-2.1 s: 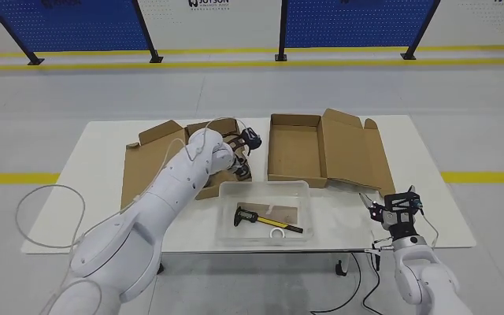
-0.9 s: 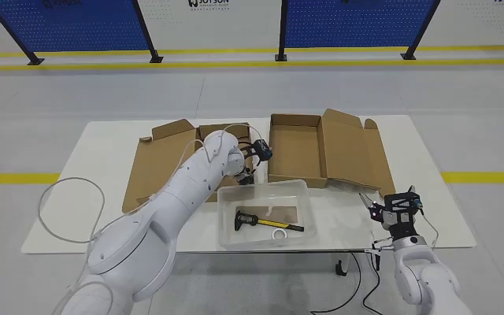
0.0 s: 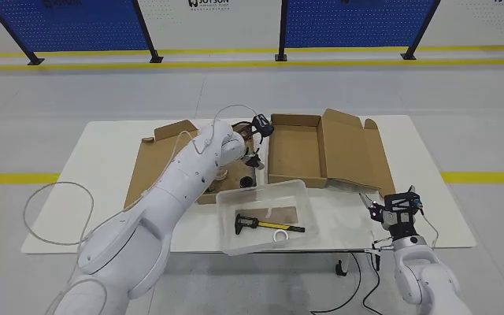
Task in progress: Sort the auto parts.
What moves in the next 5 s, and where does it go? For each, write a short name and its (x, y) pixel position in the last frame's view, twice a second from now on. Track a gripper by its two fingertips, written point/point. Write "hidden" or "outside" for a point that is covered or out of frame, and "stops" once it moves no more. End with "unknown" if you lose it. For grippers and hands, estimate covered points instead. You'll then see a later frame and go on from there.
robot's left gripper: (240, 140)/(264, 169) (212, 136)/(251, 157) (173, 159)/(222, 168) (147, 185)/(199, 182) stops
robot's right gripper: (360, 193)/(412, 187) (360, 193)/(412, 187) (360, 193)/(412, 187) (360, 193)/(412, 187) (360, 193)/(412, 187) (352, 189)/(402, 179) (306, 206)/(339, 168) (294, 237)/(309, 192) (291, 245)/(304, 199) (287, 229)/(298, 182) (290, 226)/(302, 181)

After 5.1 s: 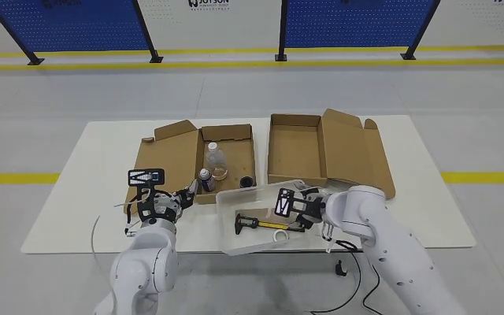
robot's right gripper: (290, 227)/(301, 183) (288, 228)/(299, 183) (285, 229)/(296, 184) (282, 230)/(295, 188) (285, 230)/(290, 210) (285, 233)/(288, 221) (282, 235)/(284, 226) stops

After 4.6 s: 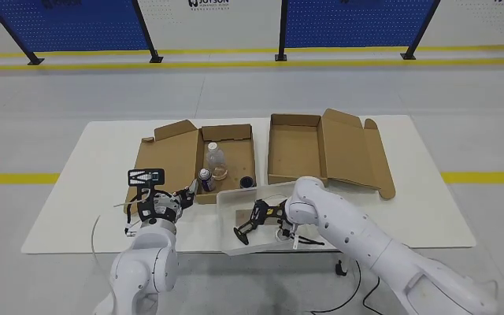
white tape roll: (282, 235) (282, 234) (275, 227) (266, 218) (267, 209) (281, 186) (308, 152) (314, 152) (315, 160) stops
robot's right gripper: (283, 233)/(286, 223) (284, 233)/(285, 226) (277, 220)/(277, 220) (262, 213)/(263, 212) (265, 209)/(266, 209) (284, 172)/(285, 172) (317, 143)/(318, 143) (327, 150)/(327, 149) (321, 158)/(321, 157) (318, 161)/(319, 161) (310, 160)/(320, 156)

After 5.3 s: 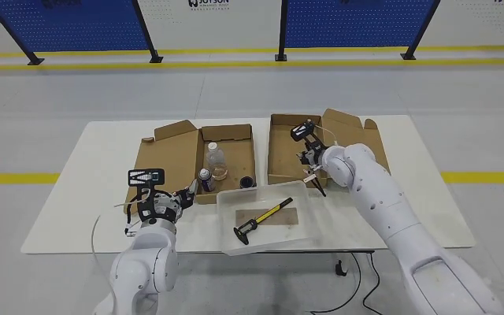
robot's left gripper: (147, 185)/(198, 181) (147, 185)/(198, 181) (145, 184)/(196, 180) (124, 183)/(177, 174) stops
robot's right gripper: (297, 155)/(310, 147) (286, 168)/(300, 150) (273, 212)/(280, 189) (265, 229)/(267, 203) (263, 235)/(260, 210) (259, 234)/(255, 215) (259, 230)/(255, 213) (259, 230)/(254, 213) (259, 224)/(257, 214) stops

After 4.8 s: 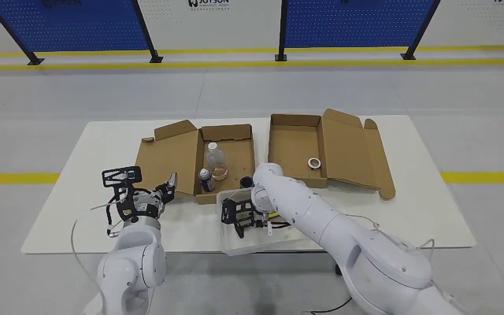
black and yellow caliper: (261, 219) (261, 221) (261, 223) (261, 224) (261, 224) (261, 224) (255, 220) (253, 216) (265, 204) (276, 192) (286, 172)
robot's right gripper: (257, 225)/(257, 215) (256, 225)/(258, 215) (256, 225)/(259, 214) (251, 224)/(256, 208) (249, 226)/(254, 210) (251, 225)/(255, 215) (245, 220)/(248, 210) (240, 215)/(244, 205) (255, 199)/(261, 189) (265, 181)/(273, 172) (274, 169)/(283, 161)

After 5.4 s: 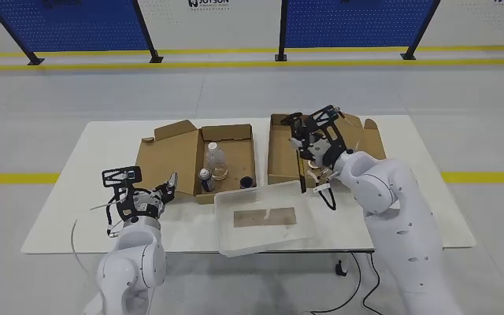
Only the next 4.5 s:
white tape roll: (314, 163) (314, 163) (314, 163) (314, 163) (314, 163) (314, 163) (314, 163) (314, 165) (314, 169) (313, 174)
black and yellow caliper: (298, 149) (309, 142) (310, 134) (311, 127) (309, 133) (306, 139) (306, 141) (305, 145) (303, 151) (301, 158)
robot's right gripper: (291, 139)/(302, 134) (304, 130)/(315, 127) (303, 130)/(313, 127) (308, 114)/(318, 113) (307, 119)/(316, 120) (304, 128)/(313, 129) (306, 127)/(315, 129) (303, 131)/(312, 132) (301, 137)/(310, 138) (298, 146)/(308, 146)

